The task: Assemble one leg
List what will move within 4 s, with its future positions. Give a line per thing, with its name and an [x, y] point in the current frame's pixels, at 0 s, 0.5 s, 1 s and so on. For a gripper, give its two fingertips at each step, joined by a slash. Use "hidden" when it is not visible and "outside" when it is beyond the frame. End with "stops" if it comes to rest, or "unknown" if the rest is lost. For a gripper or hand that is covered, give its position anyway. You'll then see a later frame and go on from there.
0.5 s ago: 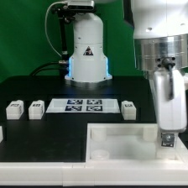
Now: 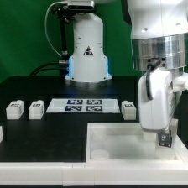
gripper: [168, 133]/[166, 139] [169, 129]/[165, 144] [168, 122]/[183, 135] [150, 128]/[184, 136] [151, 130]/[179, 135] [159, 128]/[170, 134] [162, 127]/[159, 134] [162, 125]/[159, 137] [160, 110]/[156, 124]

